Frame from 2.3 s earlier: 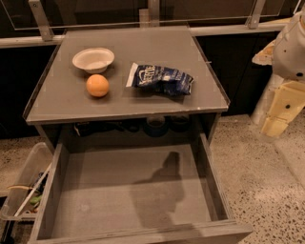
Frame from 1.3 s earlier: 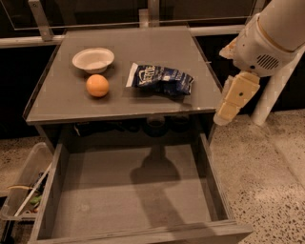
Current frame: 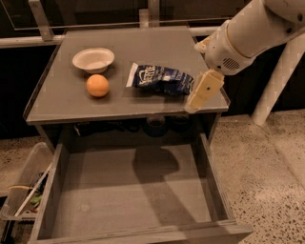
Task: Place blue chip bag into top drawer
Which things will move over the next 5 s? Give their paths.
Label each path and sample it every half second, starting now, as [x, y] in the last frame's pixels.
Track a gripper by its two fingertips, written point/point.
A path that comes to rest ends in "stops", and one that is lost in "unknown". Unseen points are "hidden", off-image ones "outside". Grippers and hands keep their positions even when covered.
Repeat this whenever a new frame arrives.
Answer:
blue chip bag: [161, 80] [161, 80] [161, 80] [161, 80] [161, 80] [160, 81] [160, 81] [162, 81] [168, 86] [177, 92] [188, 106]
robot gripper: [189, 111]/[195, 47] [173, 105]/[181, 48] [162, 102]/[170, 51] [161, 102]/[168, 53] [159, 100]/[165, 60] [160, 90]/[164, 67] [161, 85]/[163, 70] [164, 84]/[165, 72] [170, 88]/[171, 75] [178, 94]/[180, 80] [189, 109]/[191, 93]

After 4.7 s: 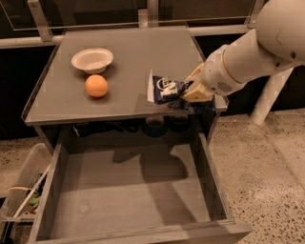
blue chip bag: [182, 95] [191, 112] [187, 131] [178, 152] [166, 165] [153, 174] [144, 184] [139, 181] [135, 180] stops
robot gripper: [183, 97]/[184, 83] [193, 114]/[194, 99] [190, 134]/[191, 118] [180, 154]/[182, 140] [169, 167]/[170, 153] [155, 176]/[158, 163] [146, 188]/[148, 174] [140, 185]/[143, 173] [136, 183]/[139, 171] [136, 184]/[139, 172] [136, 187]/[138, 174]

